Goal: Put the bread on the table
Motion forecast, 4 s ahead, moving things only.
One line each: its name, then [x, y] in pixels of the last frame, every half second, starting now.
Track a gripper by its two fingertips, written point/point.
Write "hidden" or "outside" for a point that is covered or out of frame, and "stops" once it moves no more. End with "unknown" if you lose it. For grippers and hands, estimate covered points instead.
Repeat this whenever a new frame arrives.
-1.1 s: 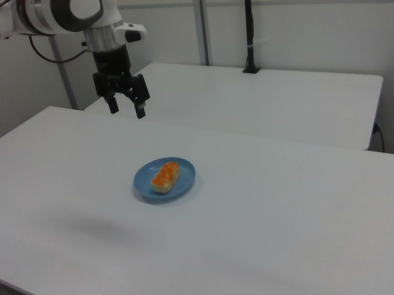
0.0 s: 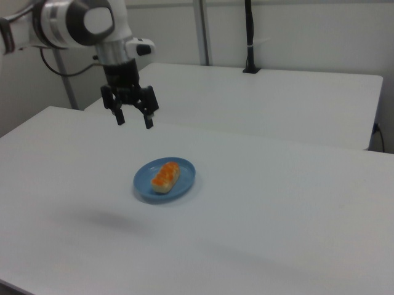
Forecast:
orange-topped bread: [166, 177] [166, 177] [166, 177] [169, 177] [189, 178] [209, 179] [222, 185] [233, 194] [238, 197]
gripper: [149, 127]/[123, 124] [175, 158]/[151, 154] [177, 174]/[155, 168] [174, 179]/[154, 174] [174, 179]/[164, 177] [208, 179]/[198, 177] [248, 201]/[231, 200] [239, 173]/[213, 171] [171, 129]/[149, 126]

